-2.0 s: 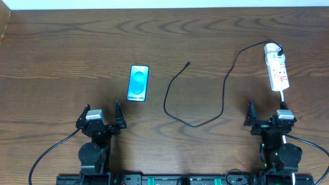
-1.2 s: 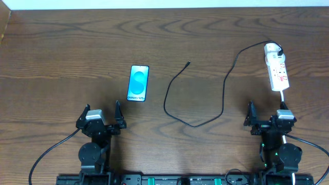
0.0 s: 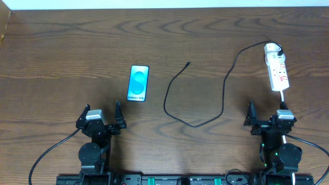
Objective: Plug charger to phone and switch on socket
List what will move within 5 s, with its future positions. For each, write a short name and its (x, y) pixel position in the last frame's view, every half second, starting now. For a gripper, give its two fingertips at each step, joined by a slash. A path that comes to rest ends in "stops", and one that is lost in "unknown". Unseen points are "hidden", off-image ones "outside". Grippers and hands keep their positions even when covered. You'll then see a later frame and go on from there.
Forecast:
robot's left gripper: (90, 105)/(117, 104) (90, 105)/(117, 104) (90, 105)/(117, 104) (90, 105)/(117, 104) (90, 105)/(117, 103) (90, 105)/(117, 103) (87, 96)/(116, 94) (91, 80)/(119, 80) (101, 69)/(129, 71) (109, 61)/(137, 63) (116, 53)/(143, 57)

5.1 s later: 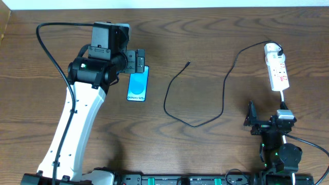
robot's left gripper: (116, 53)/(143, 57) (117, 54)/(144, 55) (123, 65)/(147, 64) (126, 70)/(149, 69) (128, 75)/(150, 74) (128, 74)/(150, 73) (129, 75)/(150, 75) (129, 80)/(150, 79) (129, 81)/(150, 80) (128, 84)/(150, 84) (128, 84)/(150, 85)

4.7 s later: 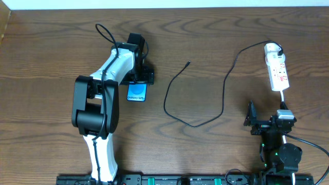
blue-screen smartphone: (138, 83) (138, 83) (138, 83) (138, 83) (138, 83) (138, 83) (138, 83) (142, 79) (145, 76) (148, 73) (151, 73)
robot's left gripper: (128, 84)/(150, 84) (128, 84)/(150, 85) (129, 85)/(148, 85) (130, 85)/(148, 85) (131, 85)/(147, 85) (131, 84)/(147, 85) (131, 84)/(147, 84) (131, 81)/(147, 81) (136, 73)/(153, 72) (144, 77)/(160, 70) (147, 78)/(162, 69)

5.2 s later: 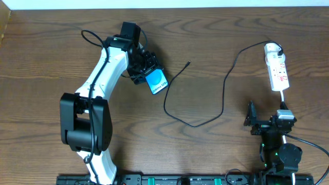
blue-screen smartphone: (151, 73) (152, 72) (156, 73) (160, 73) (163, 73) (165, 72) (167, 72) stops
robot's left gripper: (148, 78)/(162, 69) (150, 80)/(162, 67) (158, 82)/(166, 66) (162, 83)/(169, 66) (166, 82)/(172, 64) (169, 81)/(174, 63) (171, 81)/(175, 62) stops
robot's right gripper: (252, 102)/(279, 103) (252, 102)/(279, 103) (252, 102)/(279, 103) (252, 102)/(279, 103) (252, 102)/(279, 103) (252, 102)/(279, 103) (252, 102)/(279, 103) (251, 102)/(277, 104) (245, 100)/(268, 102) (240, 83)/(263, 85) (238, 76)/(260, 80)

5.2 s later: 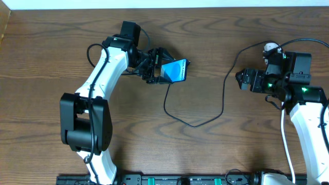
blue-screen smartphone: (169, 71) (169, 71) (168, 71) (163, 72) (159, 73) (156, 73) (155, 73) (155, 73) (156, 73) (169, 65) (179, 47)
robot's left gripper: (172, 81)/(176, 62) (173, 81)/(175, 62) (171, 81)/(174, 62) (164, 81)/(167, 63) (159, 81)/(161, 63) (156, 81)/(159, 64) (156, 81)/(159, 64) (156, 81)/(158, 64) (156, 79)/(158, 66) (156, 78)/(158, 65) (160, 61)/(166, 44)
robot's right gripper: (237, 75)/(259, 79) (235, 66)/(254, 70) (228, 59)/(243, 63) (212, 50)/(225, 53) (181, 64)/(192, 63) (168, 69)/(176, 69) (159, 72)/(165, 73) (160, 73)/(160, 73) (161, 73)/(161, 73) (169, 66)/(169, 66) (182, 44)/(182, 44)

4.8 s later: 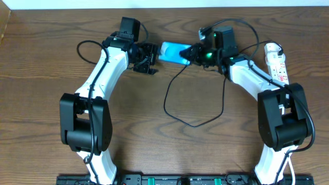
blue-screen smartphone: (177, 53) (182, 36) (184, 33) (177, 33) (172, 32) (170, 31) (169, 32) (168, 32) (167, 33) (164, 35) (148, 37)
robot's left gripper: (158, 69)/(161, 55) (159, 60)/(168, 38) (161, 47)/(169, 28) (160, 43)/(167, 27) (161, 35)/(166, 21) (161, 33)/(165, 23) (162, 30)/(164, 26) (163, 28)/(163, 26) (163, 28)/(163, 27) (162, 28)/(162, 27) (147, 30)/(147, 30)
robot's right gripper: (179, 53)/(179, 53) (186, 36)/(186, 36) (186, 33)/(186, 33) (178, 34)/(178, 34) (174, 34)/(174, 34) (170, 34)/(170, 34) (169, 33)/(169, 33) (169, 33)/(169, 33) (168, 32)/(168, 36) (168, 27)/(167, 43) (181, 40)/(189, 55)

